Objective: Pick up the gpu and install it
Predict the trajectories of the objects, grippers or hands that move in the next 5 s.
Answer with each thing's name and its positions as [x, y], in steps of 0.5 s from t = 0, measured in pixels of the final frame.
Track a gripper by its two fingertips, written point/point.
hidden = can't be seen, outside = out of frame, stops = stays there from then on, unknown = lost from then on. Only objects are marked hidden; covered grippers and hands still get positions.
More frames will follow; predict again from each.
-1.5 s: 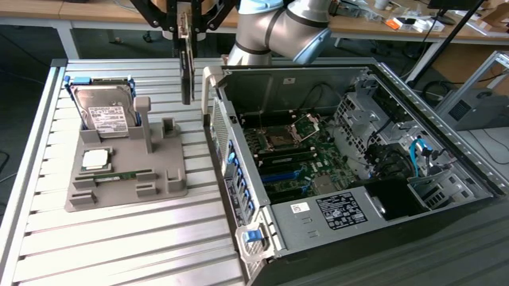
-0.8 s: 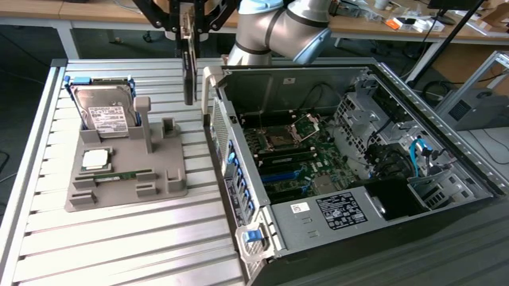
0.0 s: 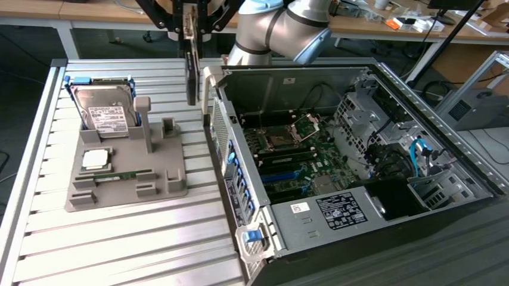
graphics card: [192, 63] [194, 63] [196, 63] [198, 64] [200, 64] [202, 64] [203, 64] [206, 65] [208, 65] stops
gripper: [197, 53]/[184, 52] [198, 53]/[185, 53] [200, 53]/[187, 53] [202, 54]/[189, 53] [203, 54]/[190, 53] [205, 54]/[192, 54] [207, 54]/[194, 54] [209, 55]/[196, 54] [211, 56]/[198, 55] stops

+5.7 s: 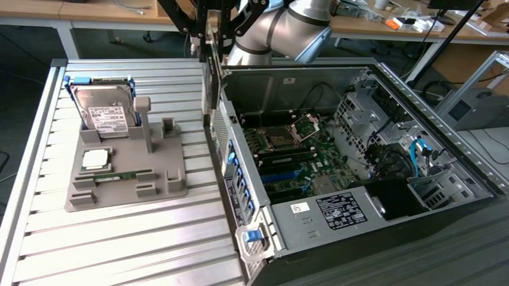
graphics card: [214, 67] [215, 67] [217, 68] [219, 68] [220, 68] [221, 68] [223, 69] [225, 69] [226, 70] [228, 70] [230, 71]
gripper: [216, 57]/[203, 57] [218, 58]/[205, 57] [219, 58]/[207, 58] [221, 58]/[208, 58] [222, 58]/[210, 58] [223, 59]/[211, 58] [225, 59]/[213, 59] [227, 60]/[215, 59] [229, 60]/[216, 60] stops

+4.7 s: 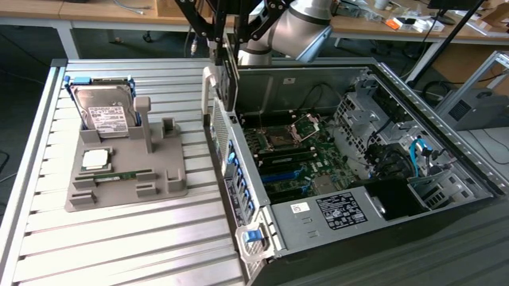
graphics card: [229, 71] [231, 71] [233, 72] [235, 73] [237, 73] [240, 74] [242, 75] [244, 76] [246, 77] [249, 77] [251, 78]
gripper: [231, 61]/[219, 60] [233, 61]/[221, 61] [235, 61]/[223, 61] [237, 62]/[225, 62] [239, 63]/[227, 62] [241, 63]/[229, 63] [244, 64]/[232, 64] [246, 65]/[234, 65] [248, 66]/[236, 66] [250, 67]/[239, 67] [252, 68]/[240, 67]

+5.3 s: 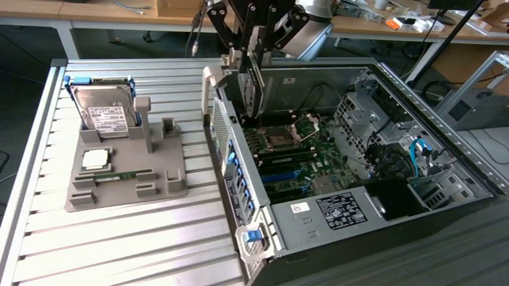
graphics card: [252, 79] [254, 79] [256, 80] [257, 81] [259, 82] [261, 83] [264, 84] [266, 85] [268, 85] [270, 86] [272, 87]
gripper: [253, 68]/[241, 68] [255, 69]/[243, 69] [256, 70]/[245, 70] [258, 71]/[247, 70] [260, 72]/[249, 71] [262, 72]/[251, 72] [263, 73]/[252, 73] [265, 74]/[254, 74] [268, 75]/[257, 75] [270, 76]/[259, 76] [272, 77]/[261, 77]

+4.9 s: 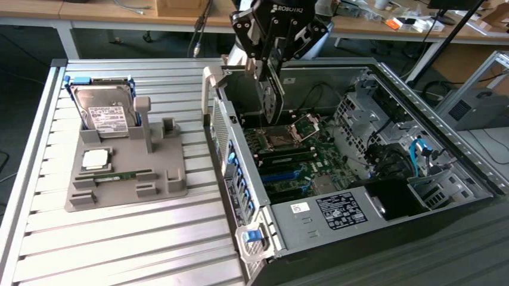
graphics card: [272, 87] [274, 88] [276, 88] [278, 89] [281, 90] [283, 91] [286, 92] [288, 93] [290, 94] [293, 95] [294, 96]
gripper: [271, 77]/[261, 77] [273, 77]/[263, 77] [275, 78]/[265, 78] [278, 79]/[267, 79] [280, 80]/[270, 80] [283, 81]/[273, 81] [285, 82]/[275, 82] [288, 83]/[278, 83] [290, 83]/[280, 83] [292, 84]/[282, 84] [294, 85]/[284, 85]

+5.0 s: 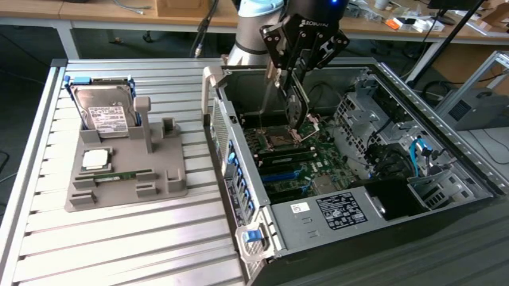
graphics card: [294, 96] [296, 97] [297, 98] [299, 99] [301, 100] [303, 101] [304, 102] stops
gripper: [294, 85]/[284, 85] [296, 86]/[286, 86] [298, 87]/[288, 87] [299, 87]/[290, 87] [301, 88]/[292, 88] [303, 88]/[293, 88] stops

